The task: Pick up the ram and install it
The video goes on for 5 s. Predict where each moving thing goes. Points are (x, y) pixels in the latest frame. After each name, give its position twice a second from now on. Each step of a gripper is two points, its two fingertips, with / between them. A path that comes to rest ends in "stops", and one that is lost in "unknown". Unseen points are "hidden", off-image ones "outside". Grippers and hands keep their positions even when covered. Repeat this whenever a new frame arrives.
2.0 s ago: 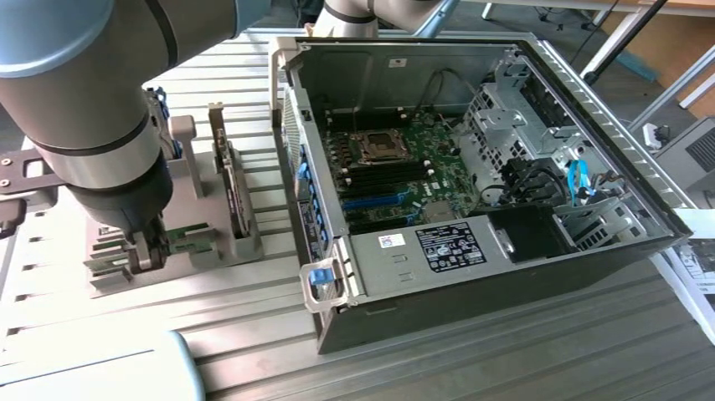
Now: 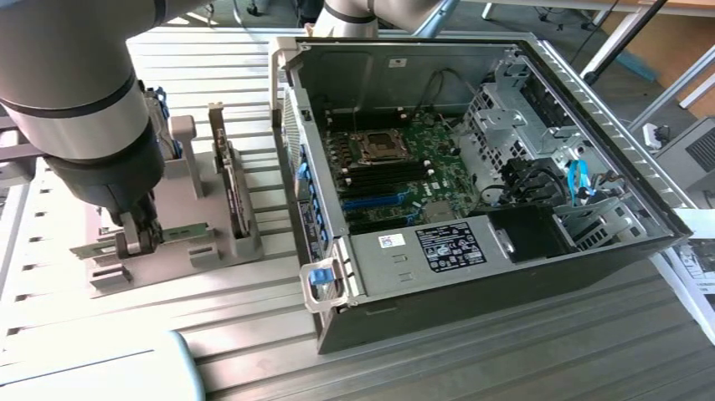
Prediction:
green RAM stick: (141, 241) (135, 234) (130, 228) (126, 223) (122, 218) (117, 211) (113, 204) (108, 198) (105, 191) (107, 186) (141, 183)
black robot gripper: (140, 251)/(137, 236) (135, 244)/(133, 229) (130, 236)/(127, 222) (125, 230)/(123, 216) (121, 223)/(119, 209) (116, 214)/(114, 201) (111, 206)/(109, 193) (106, 197)/(105, 186) (102, 188)/(101, 177) (104, 182)/(103, 172) (143, 178)/(141, 168)

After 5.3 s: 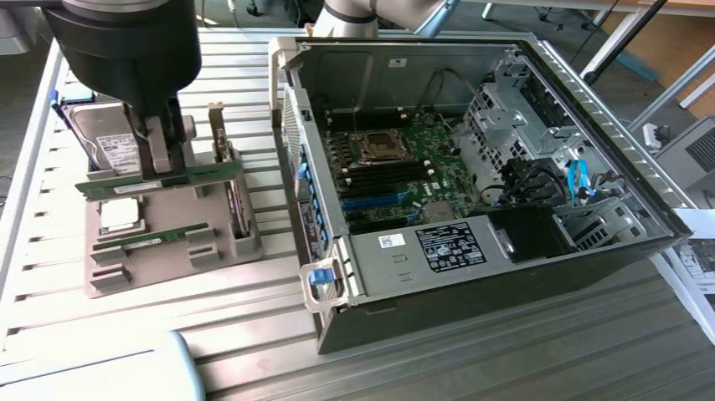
green RAM stick: (161, 180) (183, 178) (203, 177) (220, 176) (236, 174) (253, 173) (270, 171) (287, 169) (309, 167) (334, 164) (357, 161)
black robot gripper: (166, 176)/(164, 166) (198, 173)/(195, 163) (225, 171)/(222, 161) (248, 169)/(244, 159) (268, 167)/(264, 157) (289, 165)/(284, 155) (310, 164)/(305, 154) (331, 162)/(326, 151) (355, 159)/(350, 149) (382, 157)/(376, 148) (406, 155)/(400, 146)

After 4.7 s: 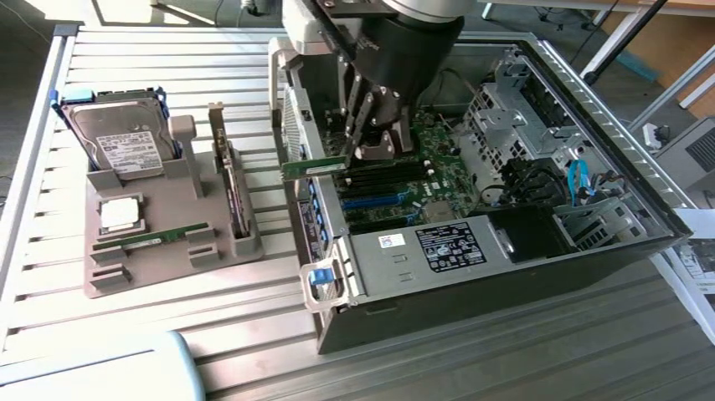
green RAM stick: (344, 163) (365, 160) (384, 158) (402, 157) (423, 155) (443, 154) (461, 152) (475, 148) (481, 143) (482, 138) (483, 133)
black robot gripper: (392, 156)/(387, 147) (414, 154)/(409, 145) (435, 152)/(430, 143) (455, 150)/(449, 141) (475, 149)/(470, 140) (495, 148)/(490, 139) (513, 146)/(508, 137) (527, 142)/(521, 133) (531, 137)/(526, 129) (531, 132)/(526, 124) (530, 127)/(525, 119)

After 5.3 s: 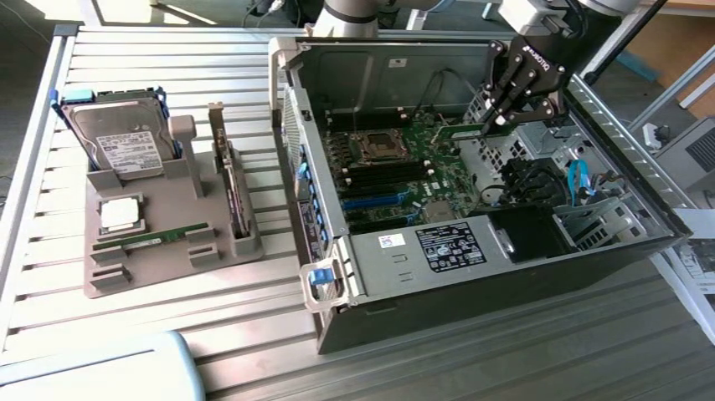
green RAM stick: (484, 130) (482, 131) (480, 133) (478, 134) (469, 135) (460, 136) (453, 137) (444, 138) (436, 138) (428, 142) (420, 147)
black robot gripper: (530, 124)/(525, 116) (527, 125)/(522, 117) (524, 126)/(520, 118) (522, 127)/(517, 119) (509, 129)/(504, 121) (497, 130)/(492, 123) (490, 131)/(485, 123) (479, 132)/(475, 125) (469, 133)/(465, 127) (461, 138)/(457, 131) (451, 143)/(448, 136)

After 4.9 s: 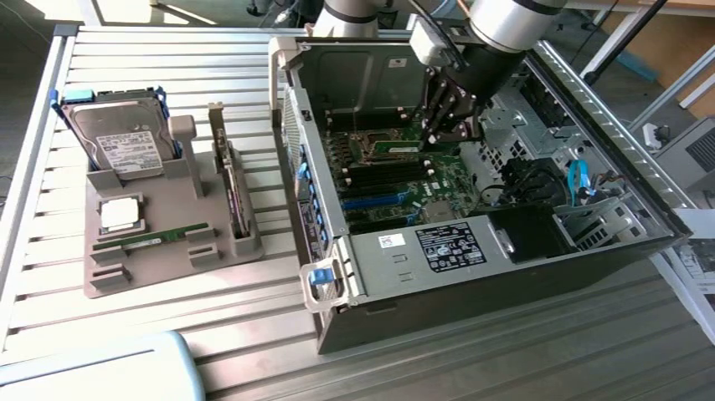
green RAM stick: (421, 146) (416, 151) (411, 156) (409, 157) (406, 159) (404, 161) (402, 164) (400, 166) stops
black robot gripper: (452, 141)/(449, 135) (446, 148)/(443, 141) (441, 152)/(438, 146) (438, 154)/(435, 148) (435, 157)/(432, 150) (432, 159)/(429, 153) (429, 162)/(426, 156) (427, 165)/(423, 158) stops

